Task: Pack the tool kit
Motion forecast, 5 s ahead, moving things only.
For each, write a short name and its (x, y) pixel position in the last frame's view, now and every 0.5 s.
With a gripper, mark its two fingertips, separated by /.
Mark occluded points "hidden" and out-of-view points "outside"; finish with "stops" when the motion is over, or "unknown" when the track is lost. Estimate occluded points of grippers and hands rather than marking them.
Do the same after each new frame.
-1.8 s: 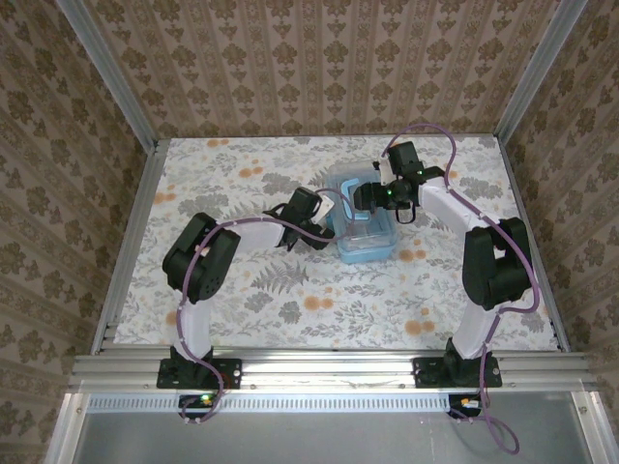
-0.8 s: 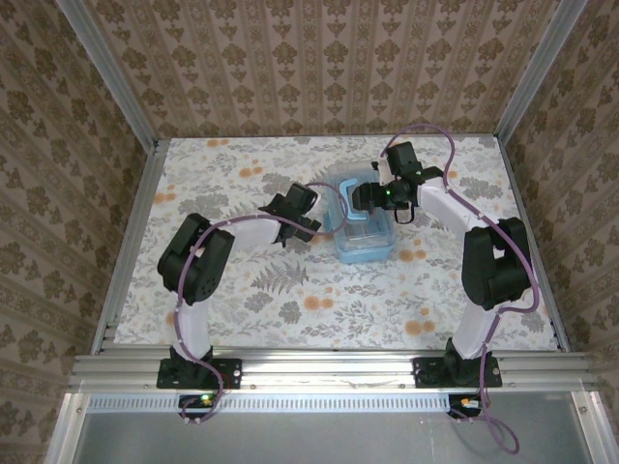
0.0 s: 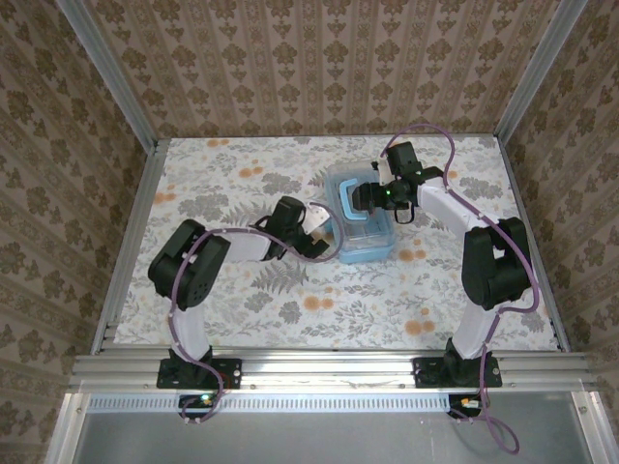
robot's left gripper: (304, 217)/(323, 241) (309, 214)/(328, 238) (306, 210)/(328, 232) (301, 208)/(324, 230) (294, 208)/(317, 229) (291, 197)/(316, 218) (299, 215)/(319, 240) (313, 205)/(330, 231) (309, 199)/(327, 226) (303, 194)/(320, 221) (286, 195)/(304, 222)

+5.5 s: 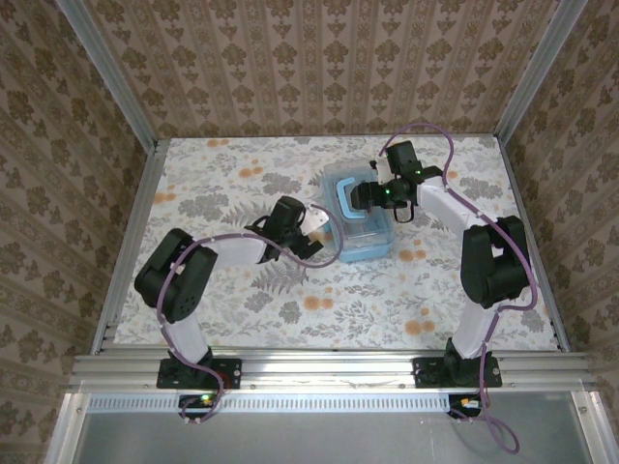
clear and blue plastic toolbox: (357, 213) (359, 212) (357, 213) (354, 214) (353, 213) (352, 213) (348, 213) (342, 217) (338, 221) stops
robot's left gripper: (298, 214)/(316, 240) (309, 214)/(325, 241) (313, 217)/(330, 243) (307, 219)/(329, 242) (301, 215)/(324, 237) (298, 210)/(317, 235) (296, 206)/(314, 231) (293, 195)/(312, 219) (284, 199)/(309, 224) (290, 231)/(310, 256) (293, 222)/(314, 246)
robot's right gripper: (354, 202)/(380, 201) (355, 199)/(380, 199) (356, 197)/(379, 196) (348, 201)/(371, 198) (349, 200)/(371, 198) (348, 199)/(370, 197) (345, 199)/(367, 197) (341, 202)/(363, 199) (334, 207)/(354, 203) (331, 212)/(355, 207) (331, 215)/(357, 209)

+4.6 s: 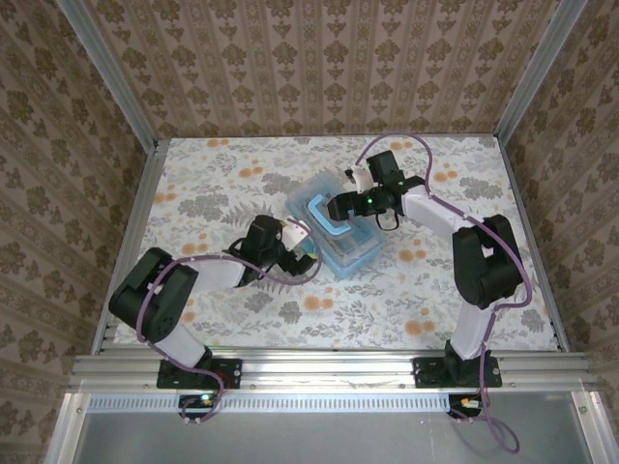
clear and blue plastic toolbox: (336, 224) (338, 224) (346, 222) (347, 223) (347, 223) (353, 222) (355, 222) (355, 218) (356, 217) (351, 217) (348, 217)
robot's left gripper: (291, 231)/(312, 255) (292, 219)/(314, 242) (288, 213)/(310, 235) (267, 204)/(293, 218) (280, 218)/(304, 234) (297, 224)/(316, 248) (302, 220)/(321, 244) (308, 217)/(329, 240) (305, 215)/(328, 236) (289, 208)/(315, 226) (283, 204)/(308, 223)
robot's right gripper: (330, 213)/(355, 208) (334, 215)/(360, 209) (344, 221)/(372, 218) (349, 216)/(377, 214) (351, 217)/(380, 215) (352, 218)/(381, 216) (351, 214)/(380, 213) (350, 209)/(378, 209) (351, 205)/(379, 205) (348, 208)/(375, 208) (345, 209)/(372, 210)

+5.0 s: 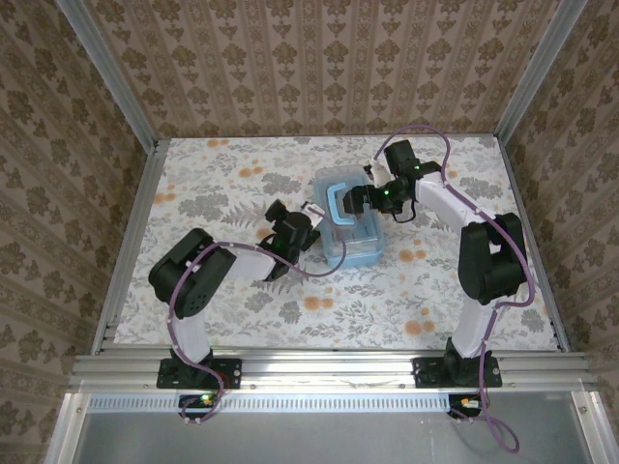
robot's left gripper: (283, 204)/(308, 223) (280, 198)/(302, 219) (278, 193)/(300, 214) (275, 185)/(299, 206) (276, 189)/(301, 211) (277, 200)/(304, 218) (274, 205)/(302, 216) (281, 208)/(307, 216) (288, 205)/(310, 207) (295, 212)/(309, 210) (301, 215)/(312, 212)

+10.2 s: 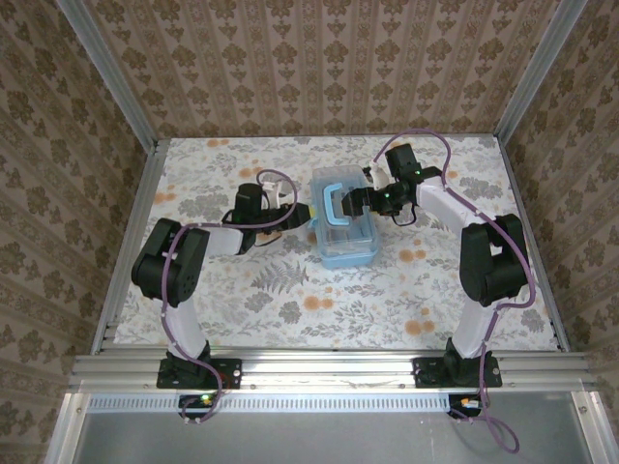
robot's left gripper: (307, 214)/(314, 212) (307, 222)/(314, 220) (307, 222)/(314, 220) (307, 217)/(314, 215) (308, 214)/(315, 212) (309, 213)/(315, 211) (309, 214)/(315, 212) (309, 215)/(314, 213) (309, 216)/(314, 214) (311, 215)/(315, 213) (293, 208)/(307, 204)

